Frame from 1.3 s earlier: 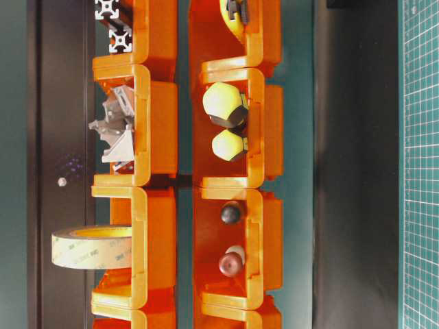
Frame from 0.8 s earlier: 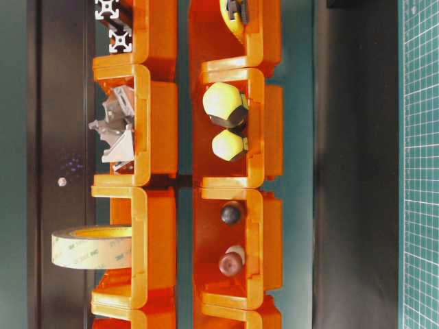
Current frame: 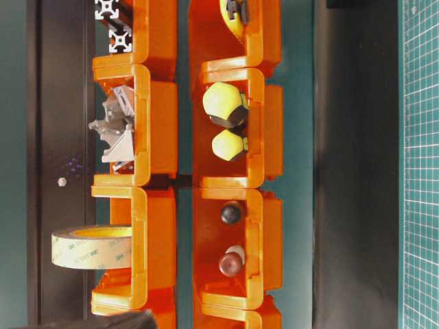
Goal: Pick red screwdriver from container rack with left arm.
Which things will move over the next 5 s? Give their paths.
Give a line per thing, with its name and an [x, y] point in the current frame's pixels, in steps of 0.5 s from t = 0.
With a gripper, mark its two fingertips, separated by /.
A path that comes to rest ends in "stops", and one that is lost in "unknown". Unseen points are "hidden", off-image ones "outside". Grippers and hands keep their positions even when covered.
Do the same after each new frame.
red and white screwdriver: [234, 258] [234, 258] [234, 258] [234, 258] [234, 258] [234, 258] [234, 258] [229, 253] [223, 248] [129, 273] [83, 258]
black robot gripper: [147, 310]/[152, 314] [171, 282]/[176, 285] [191, 259]/[196, 262] [189, 241]/[212, 245] [187, 242]/[235, 249] [196, 248]/[250, 255] [205, 254]/[265, 260] [211, 250]/[251, 256] [215, 246]/[235, 250] outside [0, 271]/[14, 298]

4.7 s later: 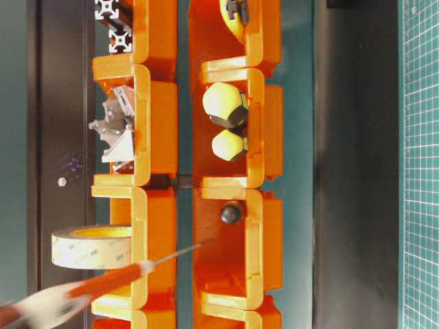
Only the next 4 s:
red and white screwdriver: [88, 289] [81, 241] [288, 158] [348, 136] [376, 154] [414, 216] [423, 252] [416, 252] [416, 252]
black robot gripper: outside [0, 271]/[14, 298] [243, 160]/[282, 184] [314, 135]/[350, 153] [335, 144]/[376, 162] [328, 171]/[398, 192] [228, 205]/[279, 230] outside outside

